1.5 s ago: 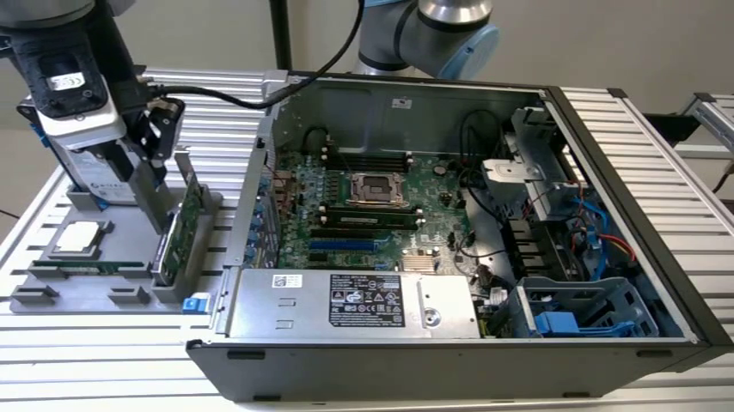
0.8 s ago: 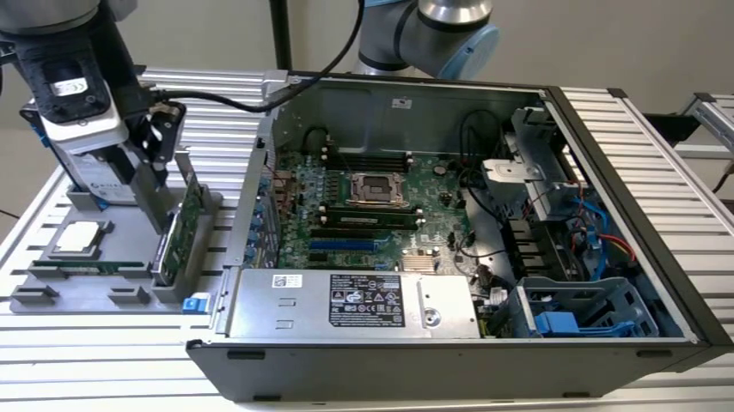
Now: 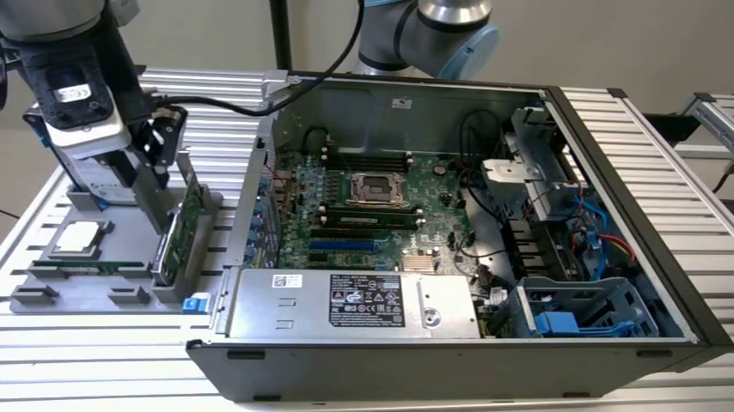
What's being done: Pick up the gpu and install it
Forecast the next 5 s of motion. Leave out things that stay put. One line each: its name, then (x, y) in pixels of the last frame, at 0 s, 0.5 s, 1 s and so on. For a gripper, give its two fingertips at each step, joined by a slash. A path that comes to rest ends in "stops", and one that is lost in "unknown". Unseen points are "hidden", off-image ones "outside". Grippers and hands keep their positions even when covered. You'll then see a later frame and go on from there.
gripper: (181, 177)/(99, 172) (182, 179)/(101, 174) (182, 182)/(102, 177) (184, 185)/(104, 180) (186, 189)/(107, 184) (187, 193)/(109, 188) (189, 196)/(111, 191) (190, 199)/(113, 194) (191, 202)/(115, 198) (193, 205)/(117, 200) (194, 208)/(119, 203)

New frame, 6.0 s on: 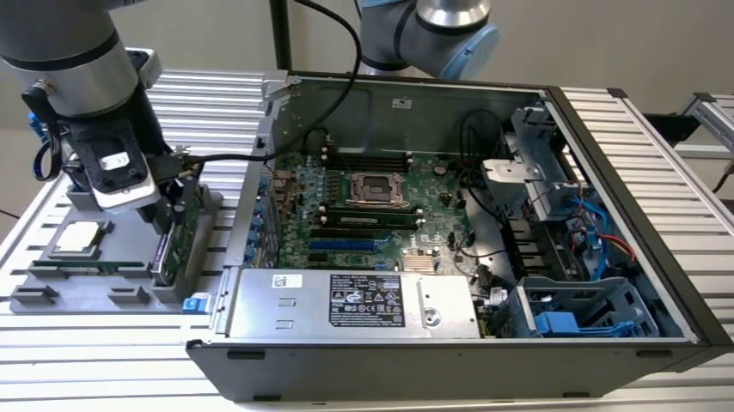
gripper: (196, 214)/(123, 209) (197, 217)/(124, 212) (199, 220)/(127, 216) (200, 223)/(130, 219) (202, 227)/(132, 223) (203, 230)/(133, 226) (203, 231)/(134, 227) (203, 232)/(134, 228) (203, 232)/(135, 228) (172, 236)/(172, 236) (172, 236)/(172, 236)

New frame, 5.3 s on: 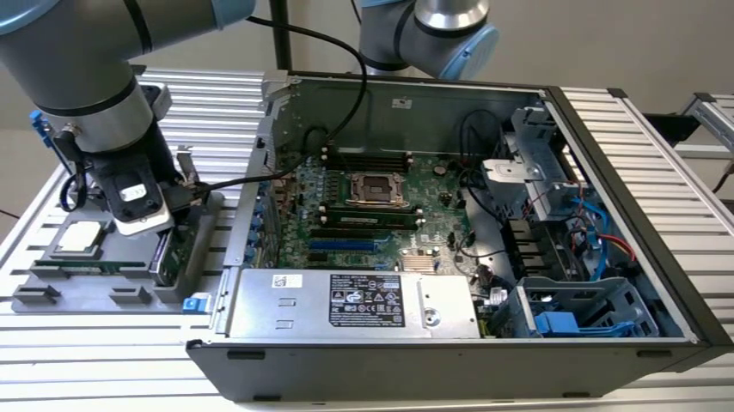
green graphics card: (179, 233) (179, 233) (179, 233) (179, 233) (179, 233) (177, 231) (174, 228) (172, 225) (170, 222) (167, 218) (164, 215)
gripper: (172, 236)/(172, 236) (172, 236)/(172, 236) (172, 236)/(172, 236) (172, 236)/(172, 236) (172, 236)/(172, 236) (171, 234)/(171, 234) (169, 230)/(169, 230) (167, 225)/(167, 225) (165, 221)/(165, 221) (163, 217)/(163, 217) (160, 212)/(160, 212)

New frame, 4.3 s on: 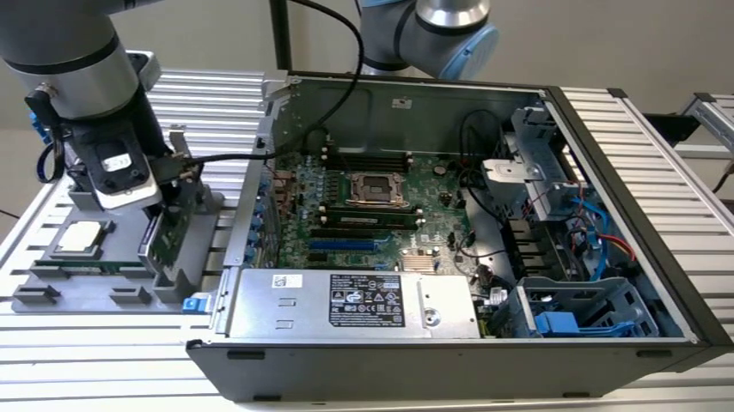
green graphics card: (169, 220) (165, 216) (163, 213) (162, 211) (162, 211) (161, 210) (161, 209) (160, 207) (158, 204) (156, 200) (154, 196)
gripper: (164, 218)/(164, 218) (161, 214)/(161, 214) (159, 210)/(159, 210) (158, 207)/(158, 207) (158, 207)/(158, 207) (157, 206)/(157, 206) (157, 206)/(157, 206) (156, 204)/(156, 204) (154, 199)/(154, 199) (152, 195)/(152, 195) (150, 191)/(150, 191)

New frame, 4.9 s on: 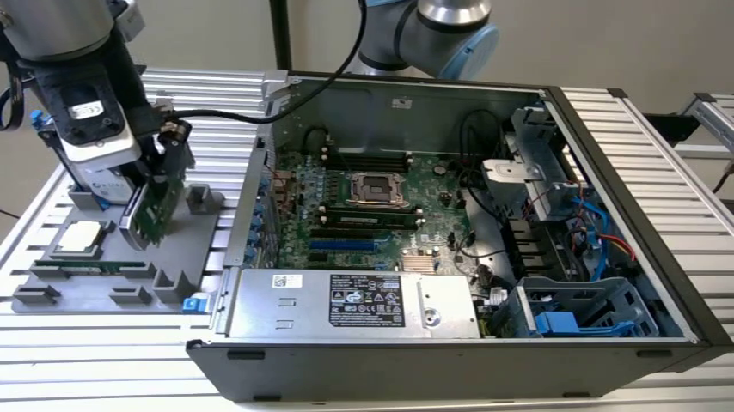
green graphics card: (155, 197) (152, 193) (150, 188) (148, 183) (145, 177) (142, 172) (139, 166) (137, 160) (134, 154) (131, 150) (129, 144)
gripper: (150, 191)/(150, 191) (148, 187)/(148, 187) (145, 182)/(145, 182) (143, 177)/(143, 177) (140, 172)/(140, 172) (137, 166)/(137, 166) (135, 161)/(135, 161) (132, 155)/(132, 155) (129, 150)/(129, 150) (127, 145)/(127, 145) (124, 140)/(124, 140)

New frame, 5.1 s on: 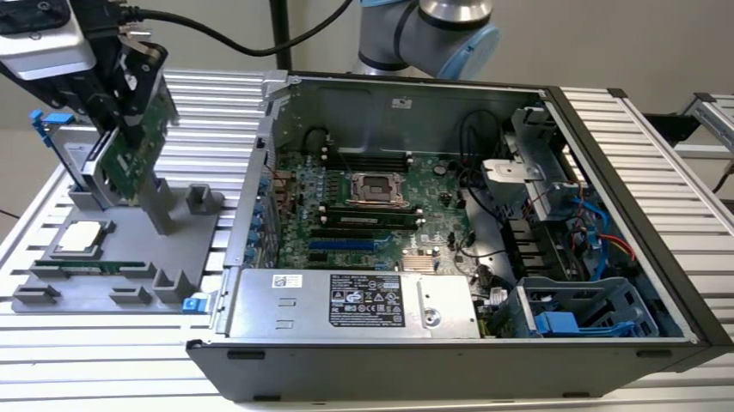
green graphics card: (128, 143) (127, 138) (124, 134) (122, 129) (120, 125) (119, 122) (117, 118) (117, 116) (122, 116) (128, 117) (134, 118)
gripper: (124, 139)/(124, 139) (121, 134)/(121, 134) (119, 129)/(119, 129) (117, 125)/(117, 125) (115, 120)/(115, 120) (112, 116)/(112, 116) (110, 112)/(110, 112) (110, 111)/(110, 111) (115, 112)/(115, 112) (122, 112)/(122, 112) (129, 112)/(129, 112)

